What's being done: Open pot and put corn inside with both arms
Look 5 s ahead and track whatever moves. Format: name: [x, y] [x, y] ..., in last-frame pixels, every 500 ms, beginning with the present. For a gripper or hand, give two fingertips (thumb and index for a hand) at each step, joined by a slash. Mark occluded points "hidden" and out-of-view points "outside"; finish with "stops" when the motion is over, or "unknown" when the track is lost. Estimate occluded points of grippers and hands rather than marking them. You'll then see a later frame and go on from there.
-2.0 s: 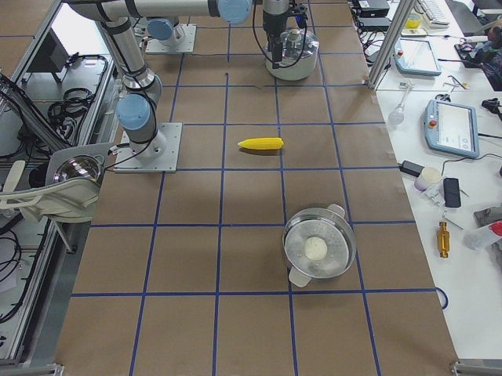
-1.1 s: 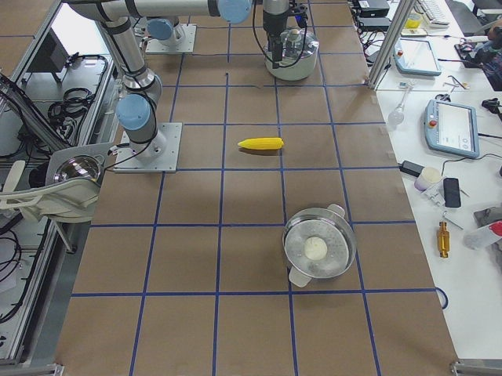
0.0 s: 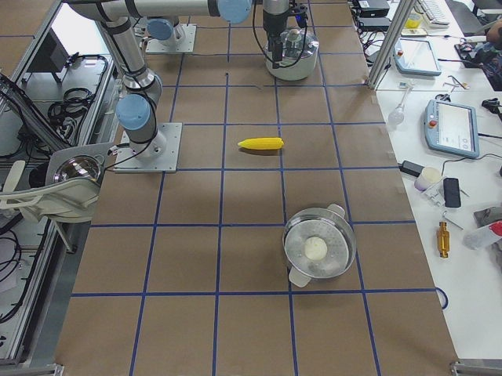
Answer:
glass pot lid: [292, 42] [292, 42] [292, 42] [292, 42] [292, 42] [292, 42] [292, 42] [293, 37] [295, 27] [298, 18] [293, 10]
left gripper: [276, 68]/[276, 60] [276, 68]/[276, 60] [276, 68]/[276, 60] [276, 68]/[276, 60] [276, 68]/[276, 60] [276, 68]/[276, 60] [276, 69]/[276, 61] [277, 75]/[277, 67] [279, 84]/[279, 75] [282, 93]/[282, 84] [283, 119]/[283, 110]
right gripper: [276, 24]/[276, 19] [282, 27]/[282, 21] [289, 30]/[289, 24] [293, 33]/[293, 26] [294, 36]/[294, 29] [296, 39]/[296, 32] [296, 40]/[296, 34] [297, 35]/[297, 30] [299, 25]/[299, 20] [301, 16]/[301, 10] [296, 7]/[296, 3]

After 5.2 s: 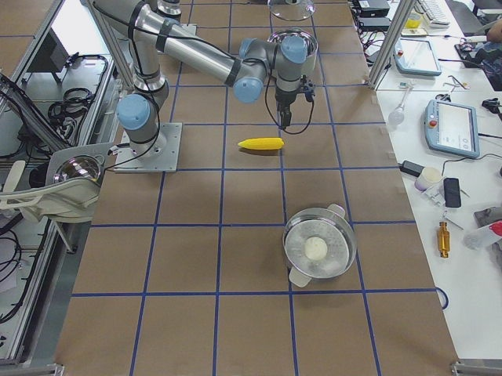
yellow corn cob: [261, 144] [261, 144] [261, 144] [262, 144] [264, 141] [273, 117] [282, 93] [289, 72] [290, 60] [290, 47] [291, 39]
glass pot lid: [291, 8] [286, 13] [281, 19] [279, 21] [278, 23] stops
left gripper: [283, 130]/[283, 121] [277, 139]/[277, 130] [270, 149]/[270, 139] [268, 150]/[268, 141] [269, 147]/[269, 138] [278, 123]/[278, 114] [287, 98]/[287, 90] [294, 77]/[294, 69] [294, 65]/[294, 57] [294, 53]/[294, 45] [293, 45]/[293, 37]
right gripper: [293, 4]/[293, 0] [288, 10]/[288, 6] [284, 16]/[284, 11] [282, 19]/[282, 14] [281, 20]/[281, 16] stops

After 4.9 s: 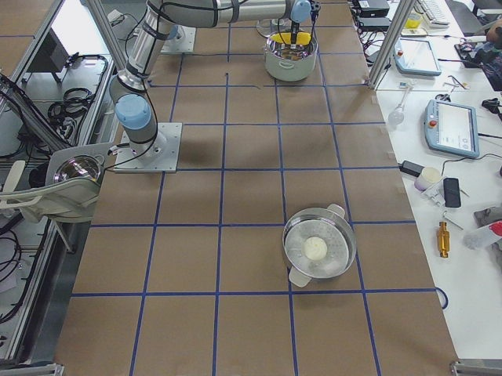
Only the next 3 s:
yellow corn cob: [291, 38] [290, 43] [289, 46] [289, 50] [289, 54] stops
left gripper: [293, 44]/[293, 36] [293, 48]/[293, 40] [292, 45]/[292, 37] [291, 41]/[291, 33] [290, 37]/[290, 29] [284, 51]/[284, 43] [278, 67]/[278, 59]
human hand on the left: outside outside outside outside [38, 175]/[34, 170] [28, 174]/[24, 169] [16, 172]/[13, 168]
human hand on the right: outside [20, 260]/[27, 262] [32, 254]/[38, 256] [45, 246]/[51, 250] [59, 239]/[63, 243] outside outside

